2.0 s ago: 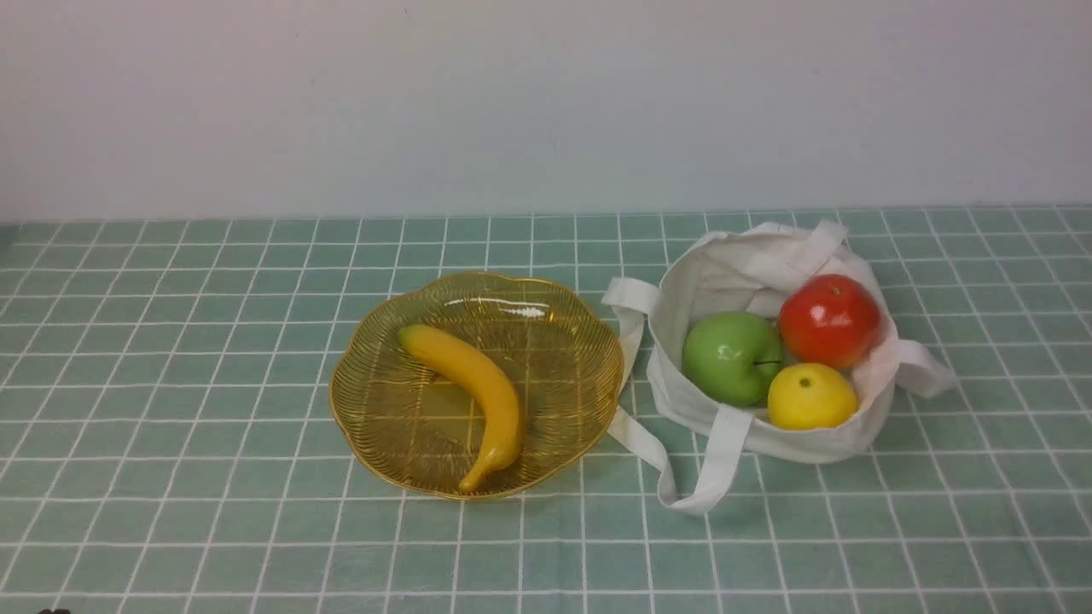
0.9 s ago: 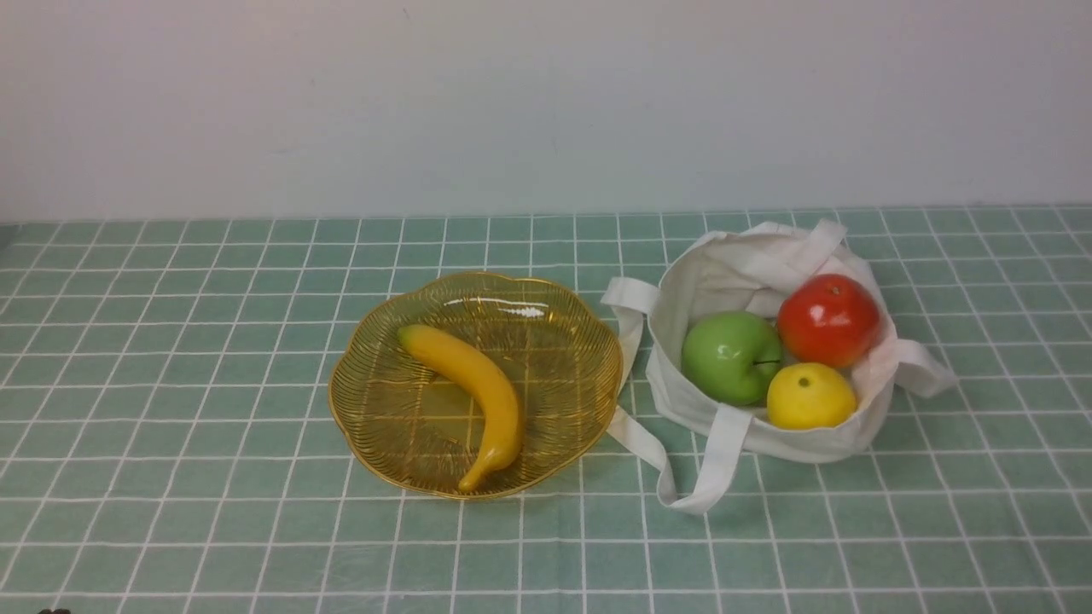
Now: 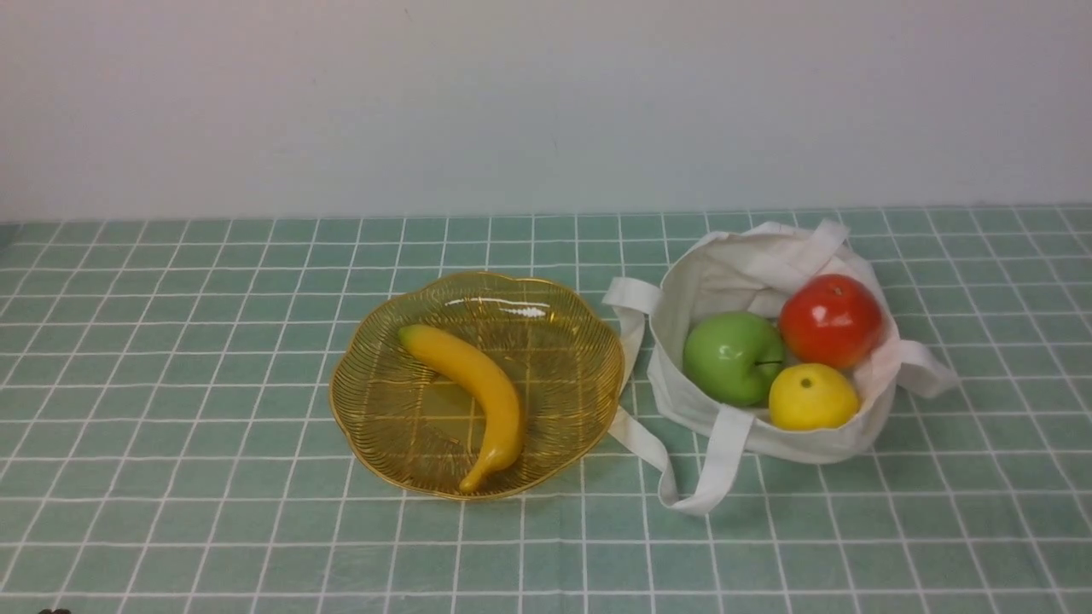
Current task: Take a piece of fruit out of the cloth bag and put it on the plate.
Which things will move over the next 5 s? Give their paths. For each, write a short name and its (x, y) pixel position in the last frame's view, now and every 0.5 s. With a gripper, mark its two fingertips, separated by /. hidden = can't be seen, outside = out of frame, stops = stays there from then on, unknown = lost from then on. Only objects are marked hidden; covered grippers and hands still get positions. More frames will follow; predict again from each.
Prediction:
yellow lemon: (812, 399) (812, 399) (812, 399) (812, 399) (811, 400) (808, 396) (810, 377) (703, 344) (539, 360) (556, 384) (552, 397)
robot's right gripper: outside (1081, 355)/(1082, 355) (841, 313)/(871, 308) (775, 379)/(847, 365) (782, 408)/(848, 389) (772, 397)/(833, 380) (799, 367)/(865, 348) (648, 312)/(710, 305) (514, 357)/(575, 333) (522, 378)/(587, 353) (529, 306)/(595, 275)

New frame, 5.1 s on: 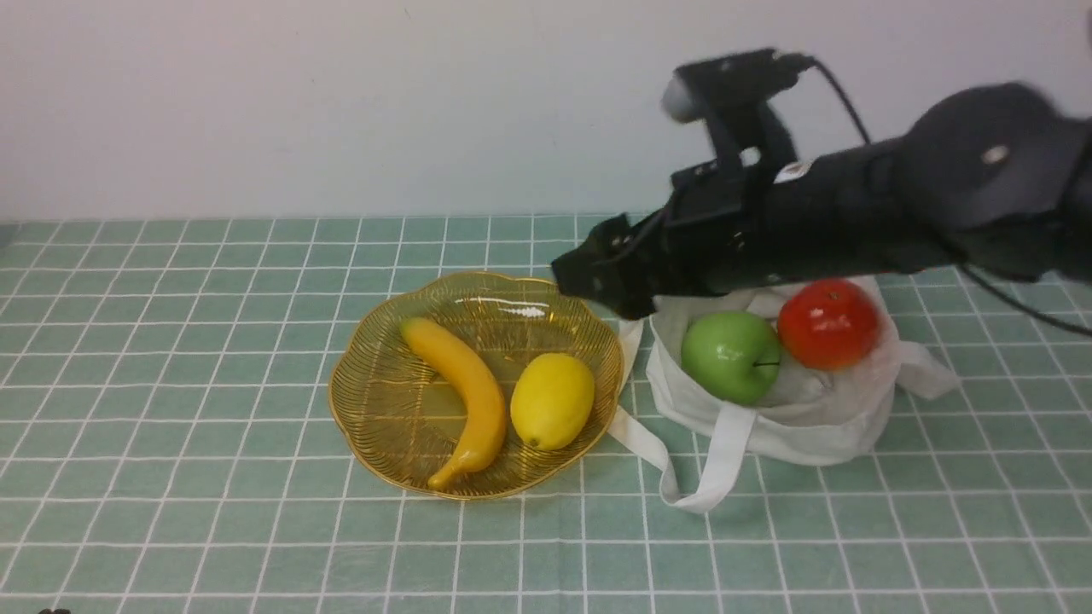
robot's right gripper: (571, 267)/(632, 240) outside outside outside outside outside outside outside stops

